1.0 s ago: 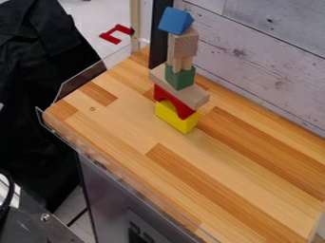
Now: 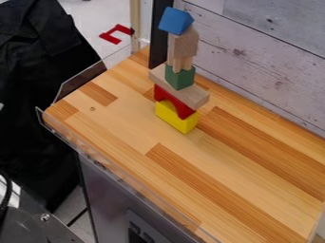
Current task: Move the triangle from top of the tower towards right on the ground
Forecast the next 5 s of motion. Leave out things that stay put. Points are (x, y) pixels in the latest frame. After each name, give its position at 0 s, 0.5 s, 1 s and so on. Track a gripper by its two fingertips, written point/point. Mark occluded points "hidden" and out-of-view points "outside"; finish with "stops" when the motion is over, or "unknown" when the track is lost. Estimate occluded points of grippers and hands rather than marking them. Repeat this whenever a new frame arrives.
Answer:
blue triangular block: (176, 21) (176, 21) (176, 21) (176, 21) (176, 21) (172, 13) (168, 0) (214, 0) (272, 44) (307, 81) (294, 110)
black robot gripper: outside (160, 0)/(204, 7) (157, 0)/(201, 8) (152, 6)/(195, 16) (154, 12)/(189, 21) outside outside outside (256, 37)/(285, 48) (293, 73)/(320, 86) (280, 102)/(306, 115)

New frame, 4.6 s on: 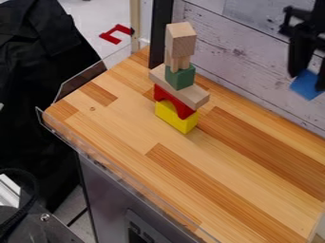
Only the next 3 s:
blue triangular block: (308, 85) (290, 116) (278, 146) (273, 160) (267, 160) (262, 155) (261, 154)
black robot gripper: (294, 77)/(320, 90) (277, 108)/(302, 121) (266, 138)/(291, 152) (263, 148)/(292, 162) (262, 116)/(301, 130) (269, 38)/(319, 58) (256, 16)/(310, 33)

